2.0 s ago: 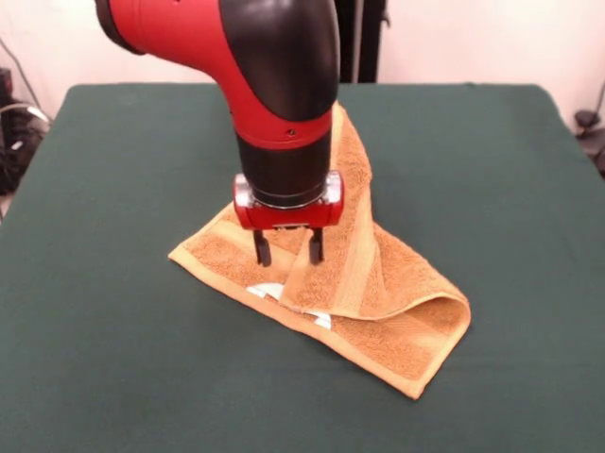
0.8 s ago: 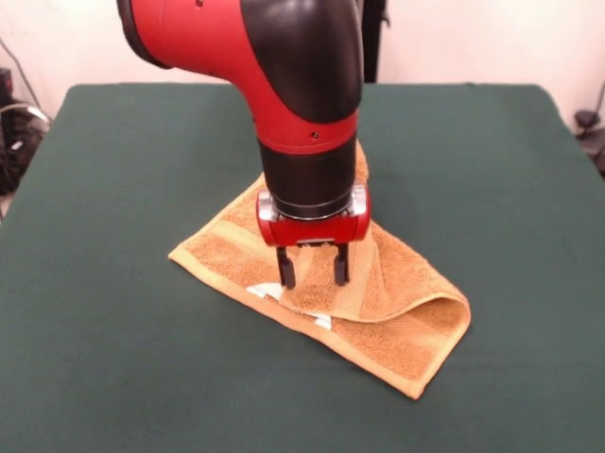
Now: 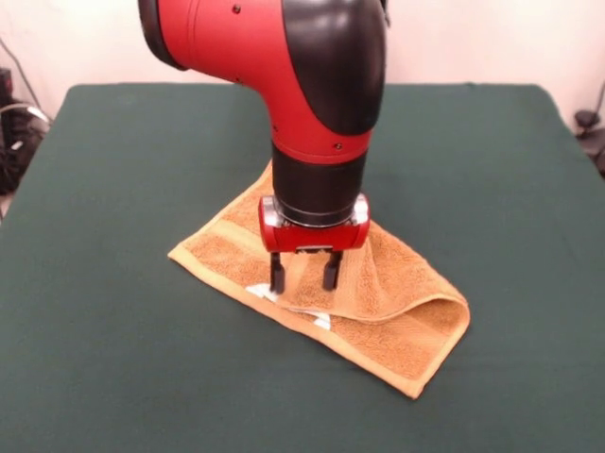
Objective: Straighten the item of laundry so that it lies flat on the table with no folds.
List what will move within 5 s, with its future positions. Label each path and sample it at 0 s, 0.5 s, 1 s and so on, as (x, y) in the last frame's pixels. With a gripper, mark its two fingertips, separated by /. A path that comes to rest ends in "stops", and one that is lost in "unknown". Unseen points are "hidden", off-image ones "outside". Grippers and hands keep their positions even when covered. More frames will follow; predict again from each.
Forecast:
gripper: (325, 290)/(287, 291) (324, 291)/(286, 292) (308, 291)/(304, 291) (306, 291)/(306, 291) (305, 289)/(305, 289) (303, 278)/(303, 278) (301, 273)/(301, 273) (303, 274)/(303, 274) (309, 269)/(309, 269) (316, 256)/(316, 256) (330, 245)/(330, 245)

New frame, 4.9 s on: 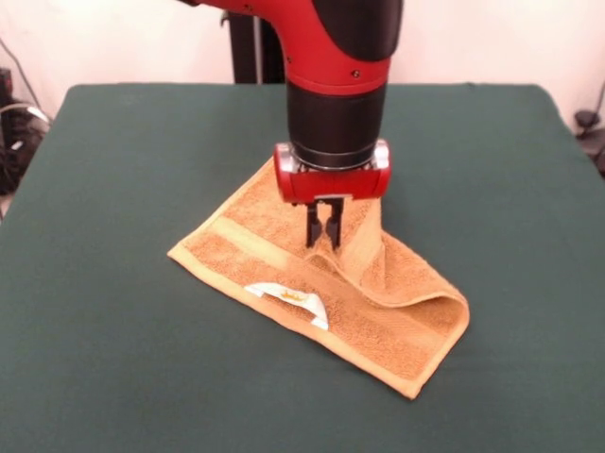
orange towel: (328, 260) (329, 261) (330, 261) (332, 260) (334, 259) (335, 258) (337, 257) (339, 255) (344, 254) (347, 252) (349, 251)
gripper: (327, 247)/(327, 247) (345, 251)/(345, 251) (370, 261)/(370, 261) (386, 256)/(386, 256) (388, 252)/(388, 252) (398, 242)/(398, 242) (407, 234)/(407, 234) (415, 227)/(415, 227) (435, 221)/(435, 221) (434, 215)/(434, 215) (439, 207)/(439, 207)

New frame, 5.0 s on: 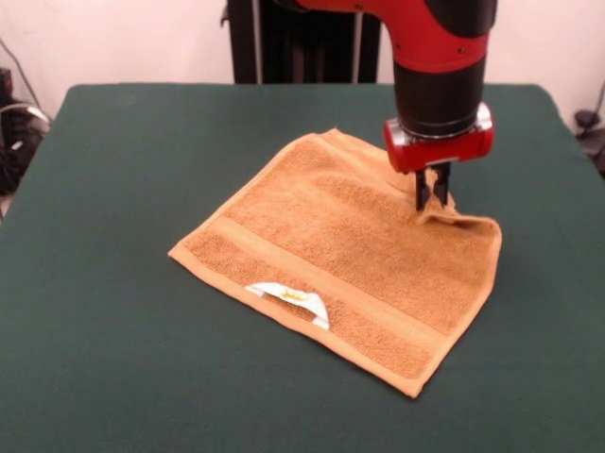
orange towel: (349, 251) (352, 250) (353, 250) (354, 249) (355, 248) (357, 246) (358, 246) (358, 245) (361, 243) (366, 240) (364, 245)
gripper: (439, 207)/(439, 207) (453, 202)/(453, 202) (453, 198)/(453, 198) (452, 193)/(452, 193) (456, 187)/(456, 187) (461, 180)/(461, 180) (468, 179)/(468, 179) (469, 178)/(469, 178) (486, 175)/(486, 175) (494, 165)/(494, 165) (488, 161)/(452, 164)

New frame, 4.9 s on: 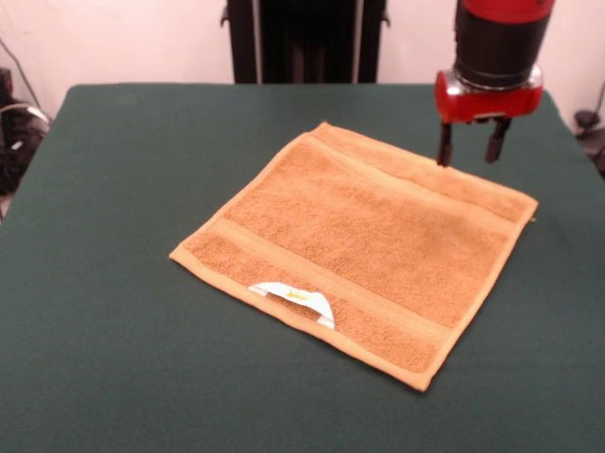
gripper: (490, 162)/(456, 164) (469, 158)/(434, 159) (459, 155)/(423, 156) (404, 153)/(368, 153) (348, 153)/(312, 151) (346, 166)/(310, 165) (367, 169)/(331, 170) (372, 166)/(336, 168) (355, 161)/(320, 163) (354, 165)/(320, 167) (348, 166)/(314, 168)

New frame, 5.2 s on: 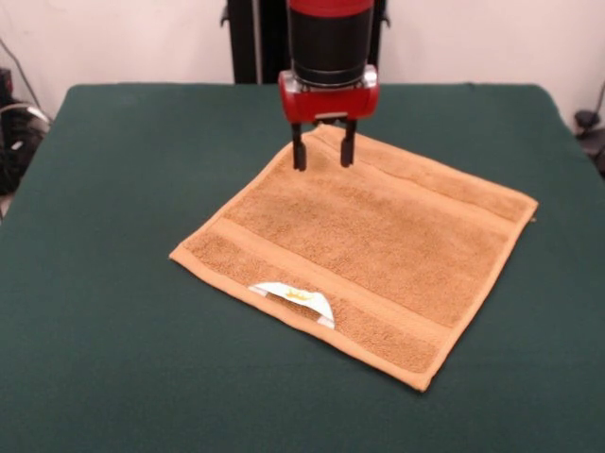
gripper: (347, 164)/(312, 167) (348, 158)/(315, 161) (350, 154)/(318, 157) (353, 150)/(320, 153) (354, 145)/(322, 148) (350, 141)/(318, 144) (335, 136)/(303, 139) (328, 134)/(297, 137) (321, 157)/(293, 161) (320, 157)/(293, 162) (316, 155)/(288, 160)

